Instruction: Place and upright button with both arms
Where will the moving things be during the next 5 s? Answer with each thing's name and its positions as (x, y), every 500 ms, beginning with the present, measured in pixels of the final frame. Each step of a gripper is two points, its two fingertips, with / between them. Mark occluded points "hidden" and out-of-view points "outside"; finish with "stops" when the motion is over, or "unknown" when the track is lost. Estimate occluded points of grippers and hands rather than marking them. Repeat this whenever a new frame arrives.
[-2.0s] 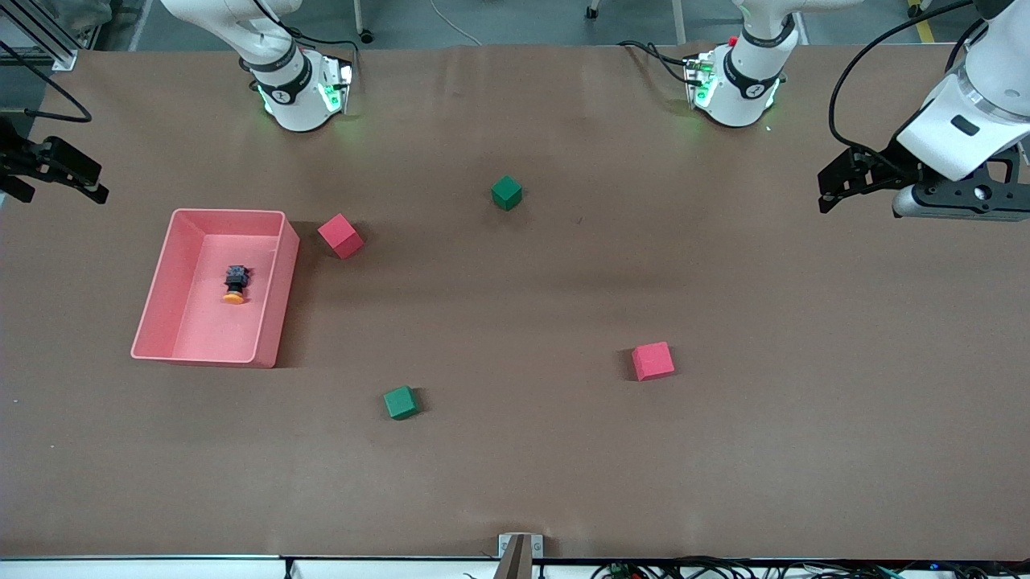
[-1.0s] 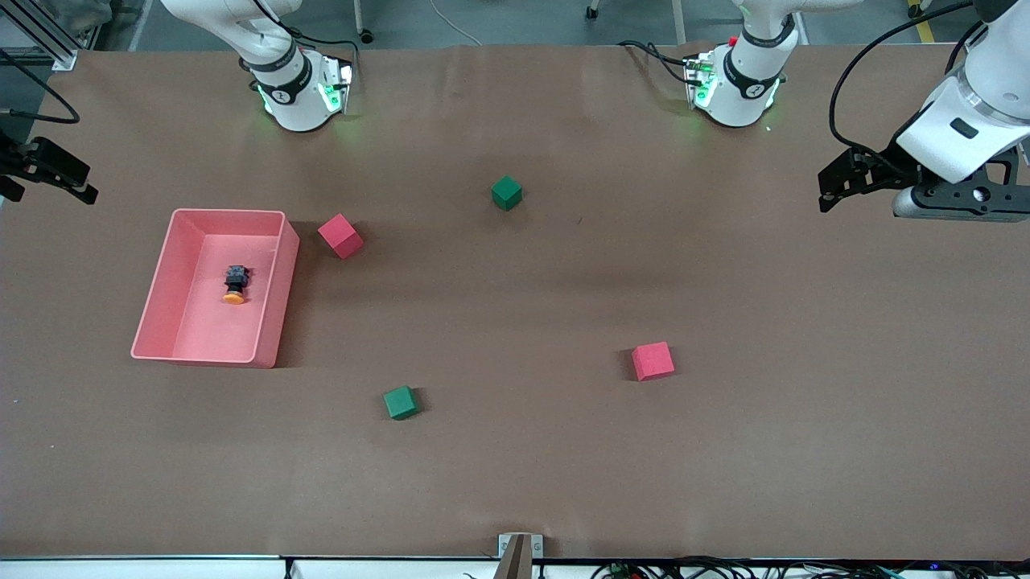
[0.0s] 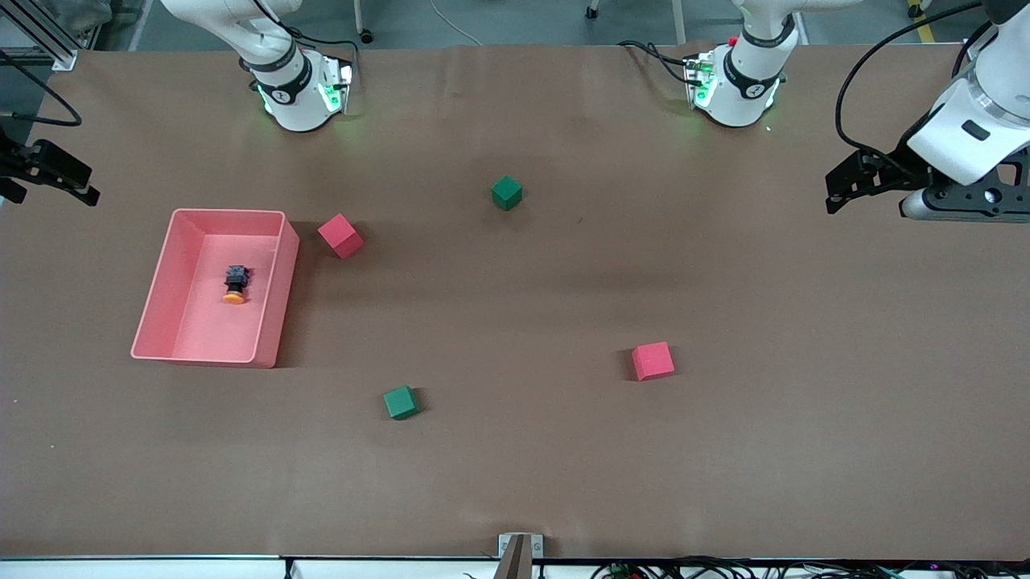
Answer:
black push button with orange cap: (237, 285) (237, 285) (237, 285) (237, 285) (237, 285) (237, 285) (237, 285) (235, 286) (213, 289) (295, 292) (440, 290)
robot's left gripper: (831, 209)/(898, 212) (838, 211)/(905, 212) (838, 211)/(905, 213) (838, 211)/(905, 213) (838, 211)/(905, 213) (837, 210)/(904, 213) (837, 210)/(904, 213) (837, 210)/(904, 213) (837, 211)/(904, 213) (821, 215)/(887, 219) (797, 233)/(860, 238)
robot's right gripper: (26, 197)/(93, 200) (63, 209)/(125, 211) (143, 256)/(194, 256) (178, 276)/(224, 273) (200, 286)/(243, 285) (217, 290)/(256, 291) (225, 294)/(256, 295) (234, 298)/(251, 297) (209, 306)/(229, 302) (289, 302)/(310, 300) (436, 285)/(457, 285)

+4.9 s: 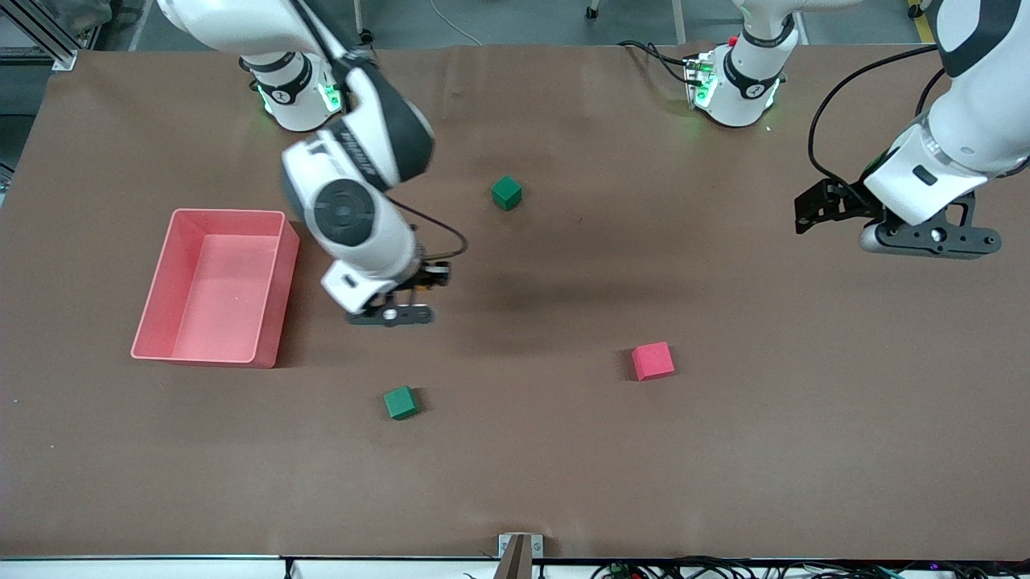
black push button with orange cap: (418, 286) (510, 302) stops
robot's left gripper: (800, 229)/(863, 234) (788, 255)/(849, 261) (763, 281)/(820, 288) (730, 292)/(784, 300) (656, 301)/(708, 304) (576, 302)/(624, 299) (532, 304)/(577, 298) (494, 297)/(537, 294) (487, 298)/(528, 296) (489, 297)/(529, 295) (496, 297)/(523, 296)
robot's right gripper: (408, 284)/(429, 284) (493, 302)/(511, 303) (503, 315)/(523, 315) (464, 312)/(510, 315) (329, 272)/(382, 280) (166, 225)/(225, 233) (70, 209)/(135, 210) (41, 204)/(110, 199) (38, 206)/(107, 202) stops

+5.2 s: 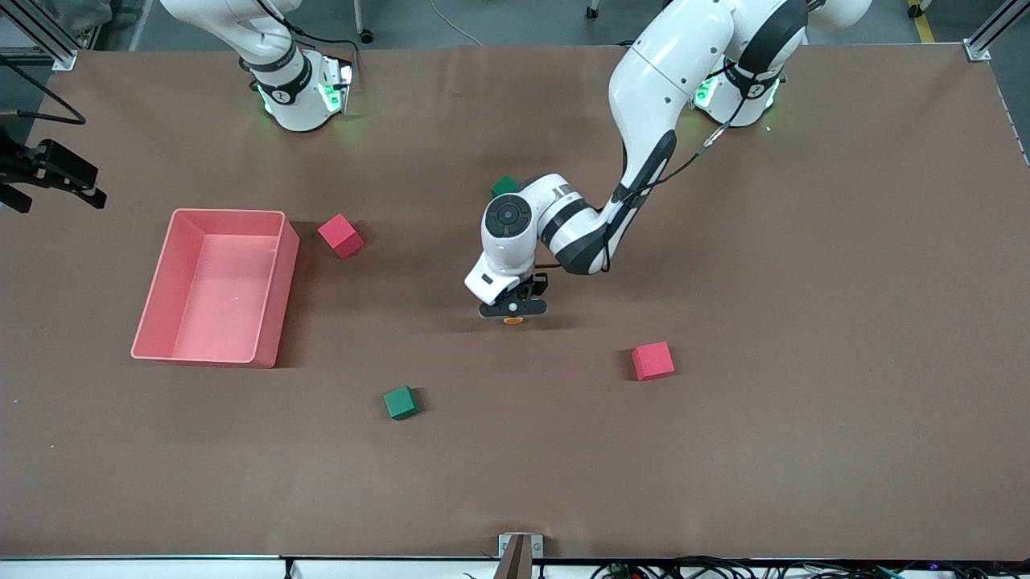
black push button with orange cap: (512, 306) (514, 307) (539, 310) hidden (733, 317) (801, 328) (841, 333) (881, 338) (907, 341) stops
robot's left gripper: (497, 298)/(523, 297) (500, 301)/(518, 300) (525, 307)/(542, 299) (610, 304)/(623, 288) (732, 309)/(742, 290) (815, 325)/(822, 305) (866, 345)/(870, 325) (894, 355)/(898, 337) stops
robot's right gripper: (32, 206)/(101, 203) (33, 206)/(102, 202) (35, 207)/(104, 202) (40, 199)/(108, 194) (36, 198)/(105, 193) (33, 196)/(103, 192) (36, 197)/(106, 192) (40, 199)/(110, 193) (63, 205)/(132, 197) (79, 200)/(147, 190) (90, 197)/(158, 186)

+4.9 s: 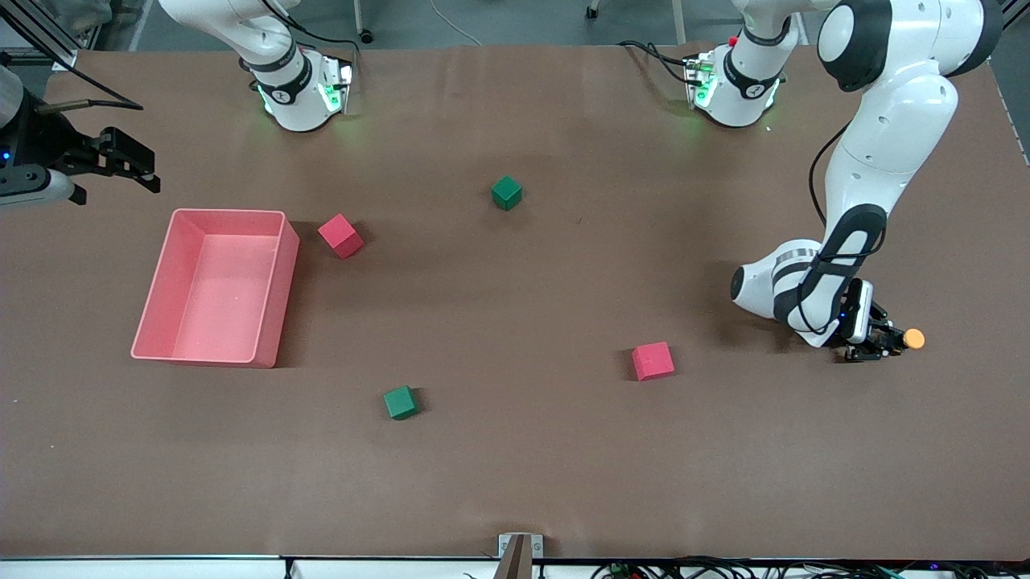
robot's left gripper: (899, 353)/(901, 335) (898, 354)/(900, 337) (888, 366)/(892, 327) (892, 365)/(897, 325) (907, 360)/(913, 319) (920, 358)/(926, 314) (914, 357)/(924, 309) (874, 356)/(899, 308) (859, 324)/(905, 286) (849, 298)/(903, 272) (834, 241)/(896, 236)
robot's right gripper: (87, 198)/(155, 186) (101, 195)/(168, 182) (108, 195)/(174, 181) (95, 194)/(162, 180) (80, 194)/(147, 182) (76, 194)/(144, 182) (76, 194)/(143, 182) (76, 194)/(143, 182) (68, 193)/(135, 183) stops

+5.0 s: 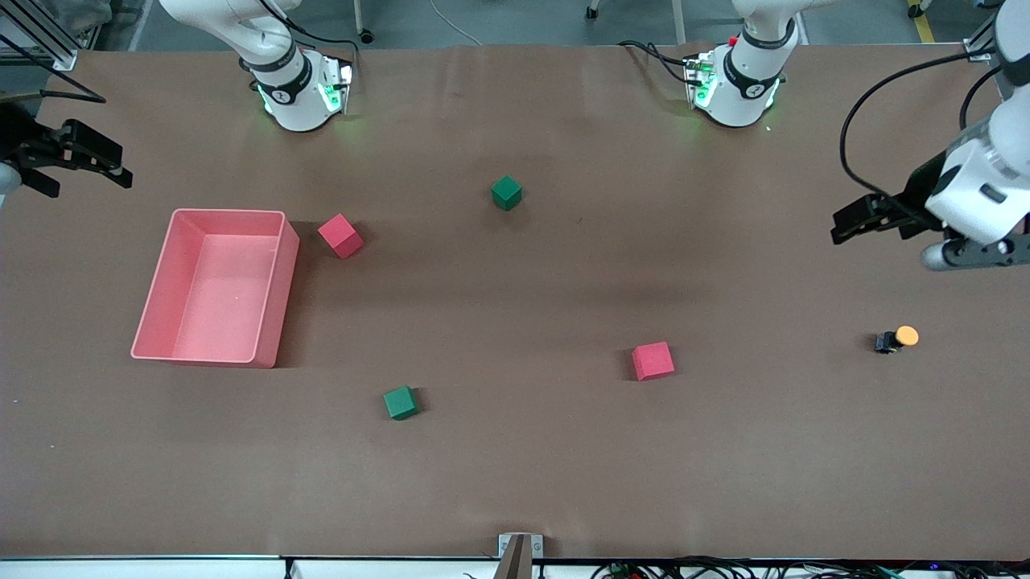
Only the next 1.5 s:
robot's left gripper: (836, 238)/(898, 234) (845, 208)/(909, 204) (858, 186)/(923, 184) (865, 179)/(933, 177)
robot's right gripper: (61, 190)/(127, 181) (42, 190)/(109, 183) (10, 192)/(79, 189) (5, 197)/(76, 194)

